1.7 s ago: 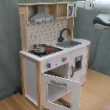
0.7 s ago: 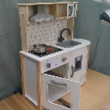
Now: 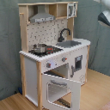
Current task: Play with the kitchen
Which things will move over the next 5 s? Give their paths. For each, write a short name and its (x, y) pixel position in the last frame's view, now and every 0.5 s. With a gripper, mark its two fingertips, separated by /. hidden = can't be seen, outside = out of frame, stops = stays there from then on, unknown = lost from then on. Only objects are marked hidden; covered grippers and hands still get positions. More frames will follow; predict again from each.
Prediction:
gripper: outside outside outside outside outside outside outside outside outside outside outside/(76, 2)

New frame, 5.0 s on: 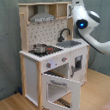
white toy microwave door: (71, 10) (71, 10) (71, 10) (71, 10) (71, 10) (71, 10) (72, 10) (72, 10) (74, 10) (77, 11) (79, 11)
gripper: outside/(76, 2) outside/(72, 4) outside/(69, 6) outside/(67, 4) (64, 4)/(64, 4) (60, 6)/(60, 6) (60, 9)/(60, 9) (64, 11)/(64, 11) (70, 10)/(70, 10) (75, 10)/(75, 10) (79, 11)/(79, 11)

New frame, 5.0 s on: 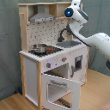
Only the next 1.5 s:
white toy microwave door: (79, 11) (81, 11) (83, 10) (83, 10)
gripper: (79, 11)/(79, 11) (82, 11)/(82, 11) (85, 12)/(85, 12) (85, 8)/(84, 14)

